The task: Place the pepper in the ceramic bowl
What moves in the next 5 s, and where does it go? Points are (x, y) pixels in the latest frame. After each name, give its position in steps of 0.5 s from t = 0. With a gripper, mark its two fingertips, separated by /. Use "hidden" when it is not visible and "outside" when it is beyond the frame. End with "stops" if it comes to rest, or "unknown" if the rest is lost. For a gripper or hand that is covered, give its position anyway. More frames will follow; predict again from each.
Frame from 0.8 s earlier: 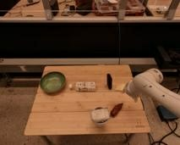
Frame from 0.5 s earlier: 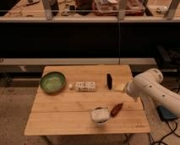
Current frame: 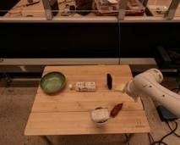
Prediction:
robot's right gripper: (133, 99)/(115, 90) (133, 99)/(115, 90) (133, 99)/(115, 90) (133, 99)/(115, 90) (131, 108)/(113, 97) (122, 111)/(106, 100) (124, 111)/(109, 101) (119, 108)/(113, 104) (118, 108)/(114, 105) stops

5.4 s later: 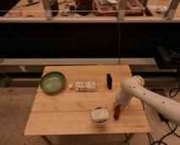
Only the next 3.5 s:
dark red pepper: (117, 112) (117, 109) (113, 105) (96, 94) (78, 83) (63, 76) (57, 78) (52, 80)
robot's right gripper: (118, 109)/(114, 107) (117, 109)/(113, 107) (119, 102)/(114, 100) (114, 85)/(109, 82) (86, 73)/(82, 70) (65, 73)/(61, 70) (59, 75)/(55, 73) (57, 79)/(46, 73)

